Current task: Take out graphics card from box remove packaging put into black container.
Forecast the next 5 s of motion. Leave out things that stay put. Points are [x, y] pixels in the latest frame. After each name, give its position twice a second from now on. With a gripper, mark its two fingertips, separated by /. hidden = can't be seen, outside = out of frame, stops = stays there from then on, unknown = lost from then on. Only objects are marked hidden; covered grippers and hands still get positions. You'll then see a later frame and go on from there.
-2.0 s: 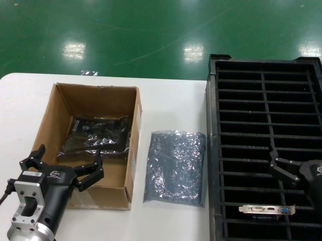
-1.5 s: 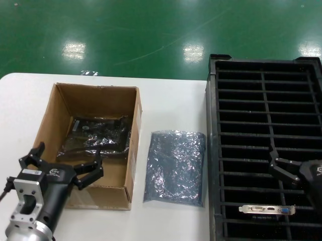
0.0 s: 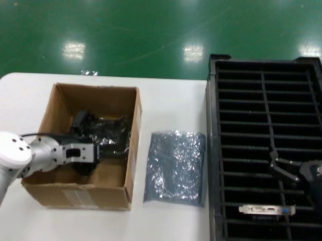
graphics card: [98, 136] [99, 136] [100, 134] [102, 132] [102, 132] [102, 132] [102, 130] [101, 127] [85, 98] [110, 118] [135, 138]
translucent anti-static bag: [97, 138] [97, 137] [99, 135] [101, 133] [101, 133] [101, 133] [101, 130] [100, 127] [82, 98] [109, 117] [137, 135]
robot's left gripper: [95, 115]/[98, 157] [99, 115]/[97, 156] [101, 100]/[99, 140] [100, 102]/[97, 142] [97, 108]/[96, 142] [98, 117]/[98, 140] [97, 125]/[97, 134] [95, 120]/[95, 122] [85, 90]/[85, 93] [88, 88]/[88, 91] [131, 125]/[131, 129]

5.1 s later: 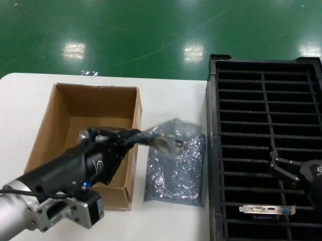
graphics card: [140, 142] [141, 143] [141, 143] [141, 143] [141, 143] [141, 143] [141, 143] [141, 143] [131, 142] [135, 142] [135, 141]
translucent anti-static bag: [142, 139] [143, 140] [143, 140] [143, 140] [142, 141] [143, 141] [143, 141] [141, 140] [132, 141] [138, 140] [134, 139]
robot's right gripper: [269, 146]/outside [260, 142]/[314, 134] [213, 142]/[261, 122] [181, 157]/[218, 133] [185, 150]/[206, 137] [216, 154]/[223, 150] [192, 157]/[195, 155] [179, 144]/[182, 142] [159, 155]/[161, 153] [165, 157]/[167, 155] [164, 160]/[166, 158]

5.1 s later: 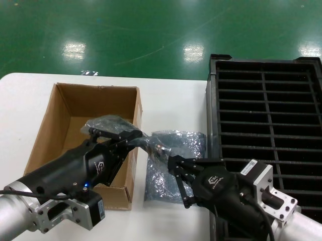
translucent anti-static bag: [134, 139] [135, 139] [141, 142] [131, 141] [132, 142] [135, 143] [133, 144] [130, 141] [129, 137] [129, 139] [129, 142]
robot's right gripper: [163, 161]/[165, 159] [161, 160]/[165, 156] [157, 156]/[168, 146] [150, 156]/[155, 151] [154, 156]/[156, 154] [152, 159]/[161, 152] [142, 161]/[161, 145] [141, 171]/[158, 156] [147, 157]/[154, 152] [150, 153]/[153, 150] [144, 154]/[154, 146]

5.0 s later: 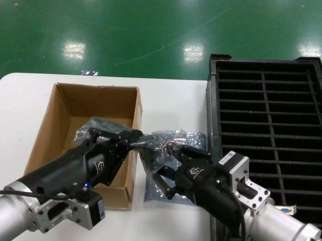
graphics card: [130, 142] [127, 140] [133, 147] [139, 152] [139, 152] [139, 152] [137, 150] [134, 149] [133, 148] [132, 146] [131, 143]
translucent anti-static bag: [129, 142] [126, 139] [131, 143] [134, 146] [134, 147] [134, 148] [133, 148] [134, 149] [133, 149] [131, 146] [129, 142]
robot's right gripper: [144, 154]/[154, 146] [141, 152]/[150, 145] [149, 151]/[154, 147] [167, 153]/[171, 149] [171, 152]/[176, 148] [163, 157]/[167, 153] [159, 162]/[171, 150] [149, 168]/[172, 147] [145, 174]/[174, 147] [146, 168]/[167, 150] [148, 155]/[157, 148]

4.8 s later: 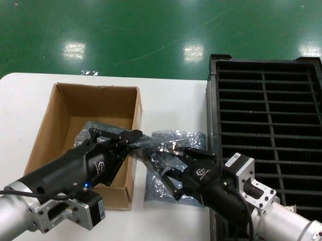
graphics card: [132, 145] [129, 141] [147, 138] [195, 134] [243, 130] [265, 142] [270, 165] [274, 188] [277, 189] [270, 195] [265, 176]
translucent anti-static bag: [130, 145] [127, 138] [137, 135] [140, 134] [142, 133] stops
robot's right gripper: [149, 158]/[161, 148] [147, 154]/[152, 150] [175, 154]/[180, 149] [233, 152]/[238, 147] [279, 142]/[285, 138] [273, 141]/[278, 136] [281, 146]/[285, 140] [299, 189]/[300, 181] [303, 190]/[303, 182] [295, 194]/[295, 185] [284, 172]/[283, 165]

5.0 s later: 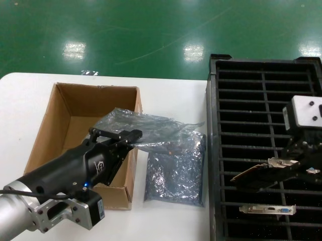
graphics card: [265, 176] [266, 183] [271, 185] [268, 187] [262, 189] [257, 190] [251, 196] [261, 197] stops
translucent anti-static bag: [143, 133] [143, 133] [143, 133] [143, 133] [143, 133] [143, 133] [143, 133] [143, 133] [169, 148] [187, 163] [174, 154]
robot's left gripper: [138, 132]/[138, 136] [138, 132]/[138, 136] [138, 132]/[138, 136] [138, 132]/[138, 136] [138, 132]/[138, 136] [138, 132]/[138, 136] [138, 132]/[138, 136] [138, 132]/[138, 136] [152, 141]/[153, 144] [175, 165]/[178, 167] [156, 154]/[159, 155]
robot's right gripper: [284, 172]/[283, 165] [284, 179]/[282, 171] [288, 180]/[287, 172] [286, 182]/[284, 174] [277, 183]/[276, 176] [271, 186]/[269, 179] [272, 189]/[268, 175] [275, 198]/[267, 165] [279, 205]/[267, 156] [281, 209]/[267, 151] [281, 209]/[267, 150]

